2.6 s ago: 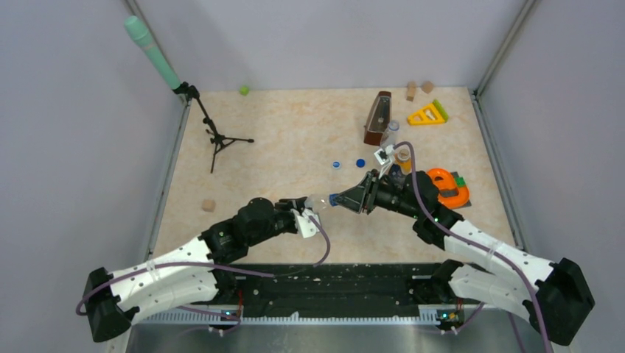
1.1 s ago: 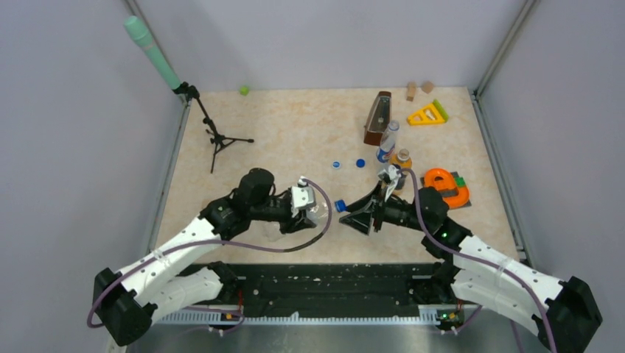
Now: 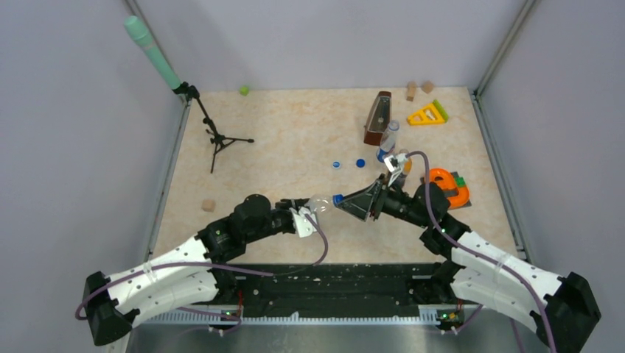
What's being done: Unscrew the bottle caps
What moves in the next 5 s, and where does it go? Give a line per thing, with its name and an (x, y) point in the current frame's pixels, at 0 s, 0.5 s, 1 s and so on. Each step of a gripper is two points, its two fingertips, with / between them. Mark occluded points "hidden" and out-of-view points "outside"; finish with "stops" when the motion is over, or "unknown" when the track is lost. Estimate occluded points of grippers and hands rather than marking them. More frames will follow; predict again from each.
clear plastic bottle: (298, 209) (297, 212) (299, 219) (302, 223) (302, 215) (300, 211) (301, 210) (301, 212) (300, 213) (302, 223) (303, 226)
blue bottle cap: (338, 200) (337, 204) (338, 211) (342, 213) (341, 203) (340, 200) (341, 200) (340, 202) (339, 203) (342, 212) (343, 215)
robot's left gripper: (310, 201)/(313, 211) (310, 202)/(313, 212) (313, 214)/(315, 224) (318, 226)/(317, 236) (316, 214)/(317, 224) (313, 204)/(315, 214) (314, 203)/(316, 214) (314, 205)/(316, 215) (313, 205)/(316, 215) (318, 216)/(319, 227) (319, 223)/(320, 233)
robot's right gripper: (337, 203)/(341, 198) (337, 200)/(339, 198) (338, 209)/(339, 204) (343, 221)/(344, 214) (345, 217)/(350, 204) (346, 205)/(353, 197) (339, 199)/(345, 194) (338, 198)/(342, 195) (339, 200)/(341, 197) (342, 210)/(343, 205) (343, 217)/(344, 211)

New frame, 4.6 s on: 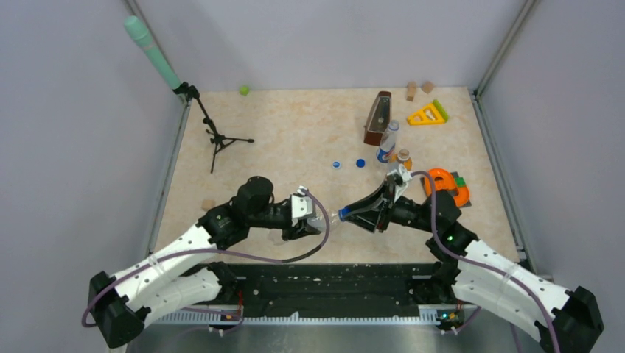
clear plastic bottle: (303, 226) (304, 226) (302, 220) (301, 213) (301, 207) (301, 205) (299, 207) (298, 210) (299, 217) (303, 225) (305, 224)
blue bottle cap: (343, 215) (343, 215) (343, 210) (342, 203) (341, 197) (340, 196) (338, 198) (337, 200) (338, 207) (342, 211) (344, 211)
robot's left gripper: (319, 220)/(320, 231) (319, 222)/(320, 231) (317, 214)/(319, 224) (313, 203)/(316, 213) (311, 199)/(314, 209) (311, 197)/(314, 206) (309, 198)/(312, 208) (309, 204)/(313, 214) (313, 215)/(315, 225) (318, 221)/(319, 232) (321, 220)/(322, 230)
robot's right gripper: (343, 215)/(344, 209) (343, 216)/(344, 210) (342, 210)/(344, 204) (341, 211)/(346, 201) (342, 202)/(348, 197) (341, 197)/(346, 193) (339, 197)/(341, 195) (338, 200)/(340, 198) (339, 209)/(341, 205) (343, 214)/(345, 208) (346, 214)/(348, 208)

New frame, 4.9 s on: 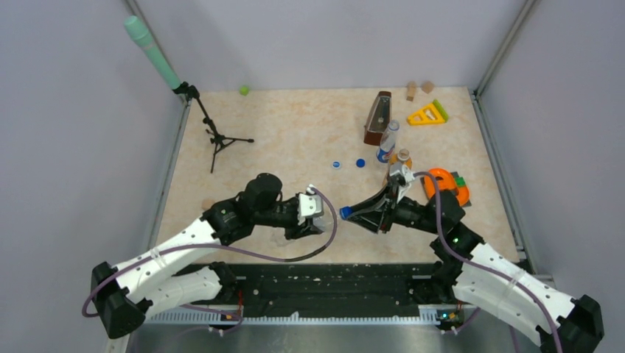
clear plastic bottle: (306, 225) (301, 216) (299, 208) (299, 205) (300, 202) (299, 202) (298, 202) (298, 203) (297, 211) stops
blue bottle cap: (345, 213) (340, 203) (339, 199) (340, 198) (341, 197) (340, 197) (339, 197) (338, 198) (337, 205) (335, 204) (333, 200)
robot's left gripper: (321, 221)/(321, 231) (320, 211)/(322, 222) (311, 200)/(314, 210) (310, 194)/(313, 203) (310, 194)/(313, 203) (310, 194)/(313, 204) (310, 194)/(312, 203) (308, 194)/(311, 203) (309, 204)/(312, 214) (315, 217)/(316, 226) (307, 207)/(310, 217)
robot's right gripper: (346, 215)/(348, 209) (346, 208)/(351, 200) (349, 200)/(356, 194) (345, 194)/(352, 191) (347, 192)/(354, 189) (349, 193)/(355, 190) (344, 195)/(350, 192) (338, 194)/(340, 193) (337, 203)/(339, 200) (339, 207)/(340, 202) (340, 215)/(344, 202)

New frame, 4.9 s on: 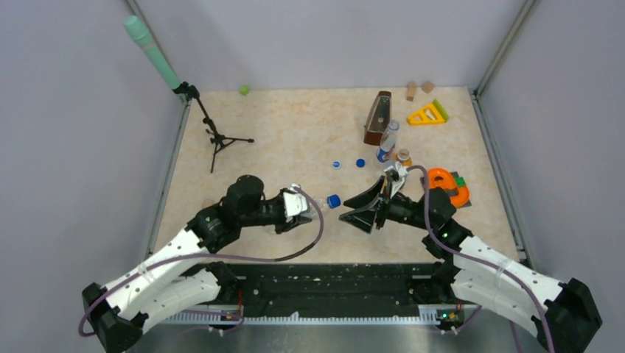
clear plastic bottle: (295, 215) (297, 209) (299, 204) (298, 204) (298, 205) (299, 206) (298, 209) (298, 214) (302, 226) (302, 217) (300, 211)
blue bottle cap: (333, 201) (335, 197) (337, 193) (336, 192) (336, 195) (337, 198) (338, 202) (337, 206) (342, 215) (343, 206) (340, 204)
robot's left gripper: (309, 209)/(311, 219) (311, 200)/(314, 210) (308, 194)/(312, 203) (307, 193)/(311, 203) (307, 195)/(311, 205) (309, 198)/(312, 207) (309, 198)/(312, 207) (310, 208)/(313, 218) (316, 221)/(317, 231) (311, 212)/(313, 222) (314, 206)/(316, 216)
robot's right gripper: (339, 215)/(343, 203) (343, 206)/(348, 197) (347, 199)/(352, 192) (350, 198)/(355, 191) (350, 199)/(355, 193) (341, 198)/(346, 194) (338, 198)/(340, 196) (338, 205)/(340, 201) (343, 216)/(344, 210) (344, 217)/(350, 202) (342, 206)/(348, 198)

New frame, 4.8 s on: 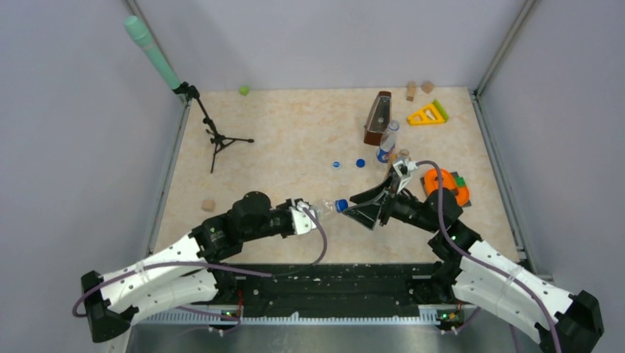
robot's left gripper: (313, 207)/(315, 218) (309, 200)/(312, 210) (310, 200)/(312, 210) (310, 201)/(313, 211) (317, 219)/(318, 230) (319, 229)/(320, 239) (308, 209)/(311, 219) (308, 197)/(312, 206) (308, 195)/(312, 204) (310, 200)/(313, 209) (314, 220)/(315, 230)
robot's right gripper: (343, 209)/(349, 198) (341, 203)/(345, 199) (340, 202)/(344, 197) (340, 201)/(343, 198) (347, 219)/(348, 212) (349, 232)/(350, 218) (346, 213)/(353, 201) (340, 199)/(345, 196) (340, 193)/(343, 192) (340, 198)/(342, 195) (340, 217)/(340, 209)

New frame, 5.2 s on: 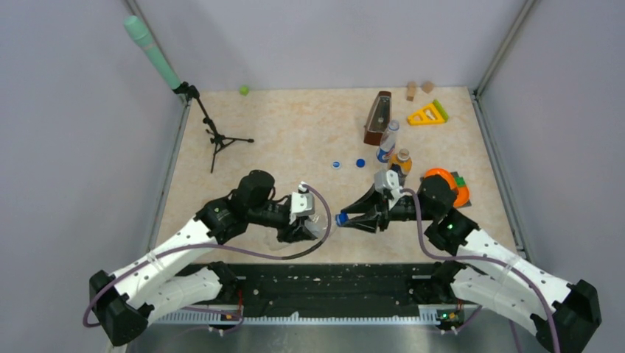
clear plastic bottle: (302, 228) (300, 221) (299, 210) (301, 206) (300, 202) (300, 203) (300, 206) (282, 196) (274, 187) (276, 187) (280, 191)
blue bottle cap: (342, 219) (339, 209) (338, 197) (341, 198) (339, 193) (340, 194) (342, 203) hidden hidden hidden (338, 194)
robot's left gripper: (315, 228)/(316, 237) (313, 215)/(314, 226) (308, 202)/(312, 212) (310, 195)/(313, 204) (309, 192)/(313, 201) (309, 193)/(313, 202) (302, 197)/(306, 207) (289, 191)/(296, 199) (279, 181)/(287, 187) (281, 182)/(289, 188) (285, 184)/(293, 191)
robot's right gripper: (340, 222)/(340, 213) (341, 223)/(341, 202) (349, 196)/(354, 184) (345, 186)/(350, 182) (340, 190)/(345, 187) (339, 191)/(342, 189) (338, 208)/(339, 201) (338, 193)/(341, 187) (331, 194)/(337, 191) (334, 194)/(340, 191) (331, 178)/(346, 173)

